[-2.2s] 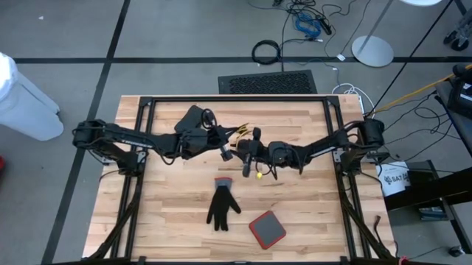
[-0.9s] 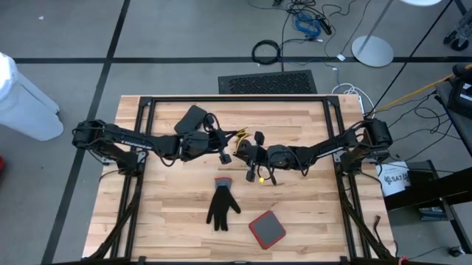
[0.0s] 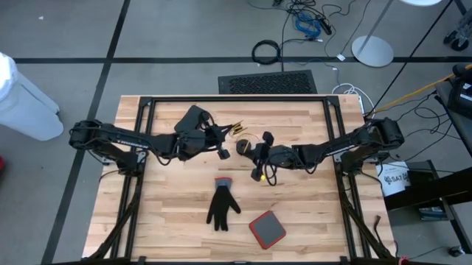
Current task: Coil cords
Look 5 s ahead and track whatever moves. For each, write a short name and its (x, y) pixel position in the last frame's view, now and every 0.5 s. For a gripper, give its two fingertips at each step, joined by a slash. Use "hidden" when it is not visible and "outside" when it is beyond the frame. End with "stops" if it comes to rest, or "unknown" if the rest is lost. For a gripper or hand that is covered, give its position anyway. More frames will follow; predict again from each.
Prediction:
robot's right gripper: (242, 154)/(242, 154) (239, 167)/(239, 167) (255, 157)/(255, 157) (265, 159)/(265, 159) (269, 163)/(269, 163) (263, 164)/(266, 155) (238, 159)/(241, 152) (235, 148)/(239, 141) (234, 146)/(235, 145) (233, 150)/(233, 150) (254, 146)/(254, 146)

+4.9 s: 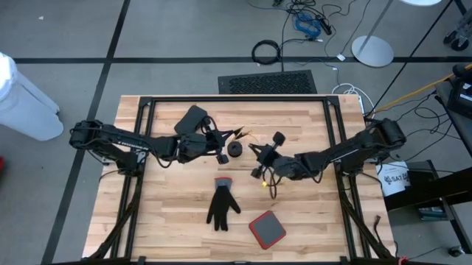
robot's right gripper: (250, 145)/(250, 145) (243, 169)/(243, 169) (250, 183)/(250, 181) (249, 182)/(250, 173) (238, 156)/(240, 148) (234, 147)/(237, 140) (233, 144)/(235, 141) (232, 150)/(232, 149) (233, 151)/(233, 151) (254, 141)/(254, 141) (253, 148)/(253, 148)

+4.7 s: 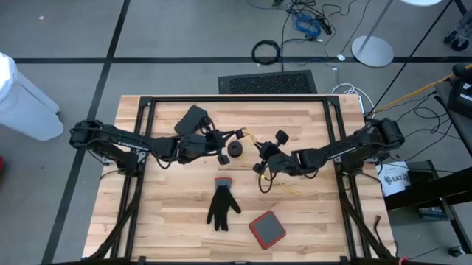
spool of yellow wire: (239, 133) (240, 132) (242, 126) (245, 126) (250, 116) (267, 114) (271, 118) (265, 126) (261, 132) (258, 134) (256, 135)
robot's left gripper: (233, 131)/(233, 131) (235, 129)/(235, 129) (235, 121)/(235, 121) (238, 121)/(238, 121) (244, 113)/(244, 113) (261, 112)/(261, 112) (265, 114)/(266, 115) (265, 124)/(265, 124) (265, 131)/(265, 135) (262, 137)/(261, 142) (265, 140)/(265, 146)
robot's right gripper: (255, 143)/(255, 143) (247, 155)/(247, 155) (241, 173)/(241, 173) (242, 174)/(242, 171) (250, 187)/(251, 178) (256, 196)/(257, 188) (261, 203)/(262, 195) (263, 208)/(264, 200) (263, 208)/(264, 200) (264, 201)/(266, 193) (264, 194)/(266, 186)

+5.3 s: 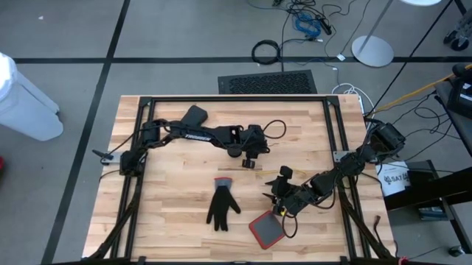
spool of yellow wire: (255, 135) hidden (255, 135) (255, 135) (255, 135) (256, 132) (263, 125) (275, 120) (286, 118) (294, 120) (297, 122)
robot's left gripper: (261, 145)/(260, 151) (261, 130)/(261, 137) (239, 126)/(238, 133) (231, 127)/(231, 135) stops
robot's right gripper: (263, 193)/(265, 184) (263, 190)/(265, 182) (257, 176)/(260, 167) (255, 154)/(258, 147) (250, 143)/(253, 136) (249, 141)/(252, 136) (263, 128)/(263, 128) (275, 130)/(275, 130) (287, 128)/(287, 128) (299, 131)/(299, 131) (300, 133)/(301, 133)

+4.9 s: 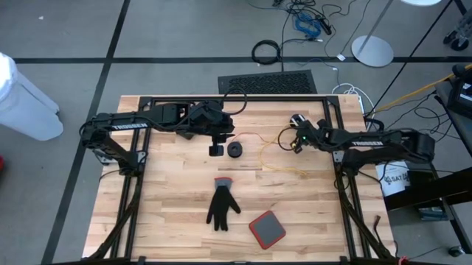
robot's left gripper: (234, 126)/(234, 133) (234, 126)/(234, 133) (238, 123)/(239, 131) (239, 123)/(239, 130) (223, 137)/(224, 144) (223, 138)/(226, 143) (221, 140)/(224, 142) (230, 142)/(232, 145) (232, 146)/(234, 148) (236, 147)/(236, 147) (236, 148)/(236, 148)
robot's right gripper: (301, 133)/(301, 133) (297, 134)/(298, 133) (289, 145)/(292, 140) (280, 160)/(281, 153) (275, 167)/(276, 159) (267, 170)/(268, 162) (260, 170)/(261, 162) (255, 160)/(258, 154) (253, 157)/(256, 151) (253, 157)/(256, 151) (250, 154)/(253, 149)

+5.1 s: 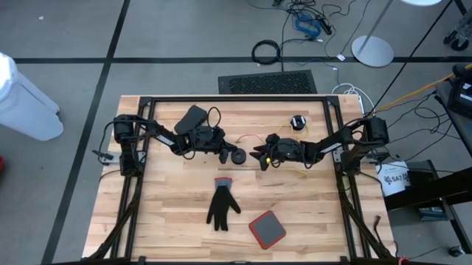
spool of red wire: (238, 156) (236, 156) (234, 156) (233, 155) (233, 156) (233, 156) (235, 157) (239, 155) (246, 153) (255, 163) (257, 170)
robot's left gripper: (236, 147)/(236, 148) (234, 147)/(236, 151) (232, 142)/(234, 145) (223, 147)/(224, 150) (225, 153)/(227, 156) (227, 153)/(229, 156) (228, 153)/(230, 157) (227, 147)/(229, 151) (226, 142)/(227, 147) (232, 146)/(232, 152) (234, 154)/(233, 160)
robot's right gripper: (250, 153)/(254, 149) (245, 157)/(248, 153) (243, 157)/(246, 153) (241, 158)/(245, 154) (238, 154)/(241, 151) (236, 155)/(239, 152) (235, 154)/(235, 154) (240, 155)/(240, 155) (247, 150)/(247, 150) (259, 167)/(259, 167) (261, 174)/(261, 174)

